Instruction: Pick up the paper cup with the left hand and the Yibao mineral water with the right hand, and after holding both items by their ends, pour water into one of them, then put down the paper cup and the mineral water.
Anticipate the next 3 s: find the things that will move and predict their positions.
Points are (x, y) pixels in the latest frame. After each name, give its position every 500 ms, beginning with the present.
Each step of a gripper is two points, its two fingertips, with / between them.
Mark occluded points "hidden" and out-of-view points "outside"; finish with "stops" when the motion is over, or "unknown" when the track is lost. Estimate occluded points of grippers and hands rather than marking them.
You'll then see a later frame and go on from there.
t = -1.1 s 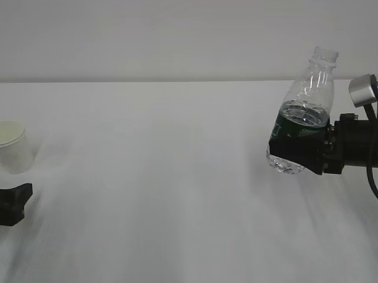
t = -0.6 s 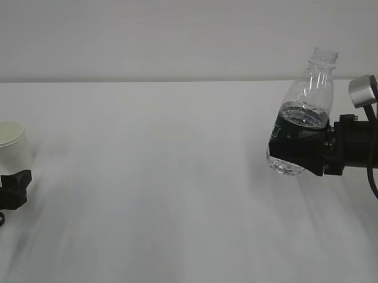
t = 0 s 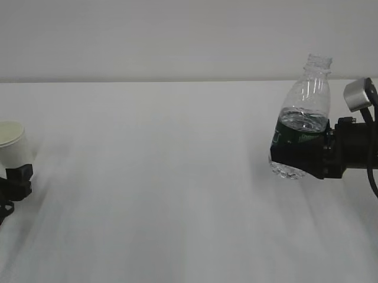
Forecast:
white paper cup: (13, 147) (13, 147) (13, 147) (13, 146) (14, 144) (14, 142) (15, 140)
robot's left gripper: outside/(29, 167) outside/(29, 166) outside/(28, 156) outside/(30, 156) (4, 150)/(34, 150) (4, 144)/(35, 144) (6, 142)/(33, 143)

